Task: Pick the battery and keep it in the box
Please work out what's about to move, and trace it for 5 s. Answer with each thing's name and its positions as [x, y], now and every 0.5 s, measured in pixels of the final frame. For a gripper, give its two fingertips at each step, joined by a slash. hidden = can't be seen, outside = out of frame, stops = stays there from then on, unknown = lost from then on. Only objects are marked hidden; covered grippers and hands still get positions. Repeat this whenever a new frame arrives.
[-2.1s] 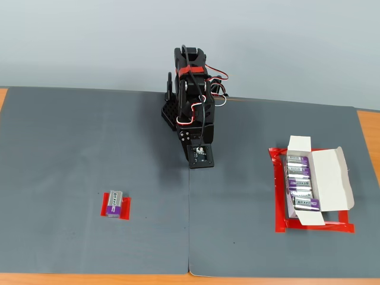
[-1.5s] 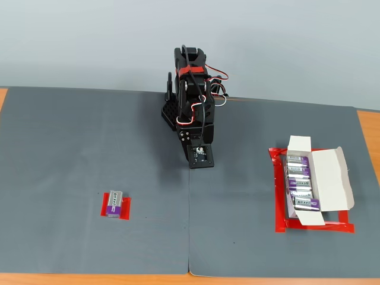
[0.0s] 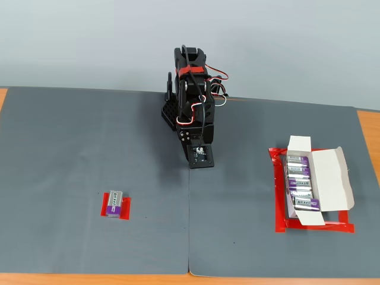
gripper: [190, 169]/[190, 169] [190, 168]/[190, 168] [182, 172]/[182, 172] [143, 176]/[143, 176] [114, 188]/[114, 188] [111, 195]/[112, 192] [113, 200]/[121, 183] [118, 208]/[125, 189] stops

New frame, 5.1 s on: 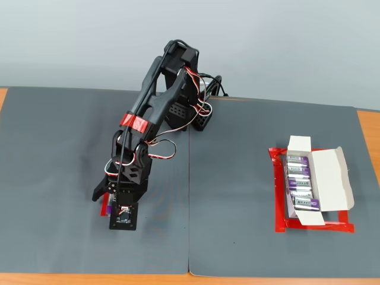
purple and silver 9V battery: [115, 204] hidden hidden hidden hidden hidden hidden [300, 178] [300, 171] [303, 175] [304, 174]
gripper: [120, 207]/[127, 188] [119, 208]/[123, 200] [119, 207]/[122, 201] [117, 208]/[120, 202] [127, 206]/[130, 201] [185, 216]/[183, 210] [254, 208]/[249, 204] [301, 183]/[293, 181] [305, 176]/[297, 174] [307, 179]/[299, 177] [309, 179]/[300, 177]

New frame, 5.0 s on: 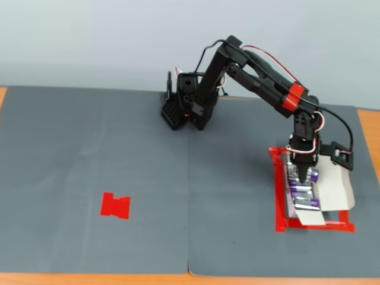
purple and silver 9V battery: [304, 174] [302, 185] stops
gripper: [309, 179]/[300, 177] [309, 179]/[288, 174] [316, 173]/[315, 173] [294, 170]/[294, 170] [244, 164]/[244, 164] [195, 154]/[195, 154] [182, 164]/[182, 164] [180, 177]/[180, 177] [194, 178]/[194, 178] [193, 172]/[193, 172] [195, 170]/[195, 170]

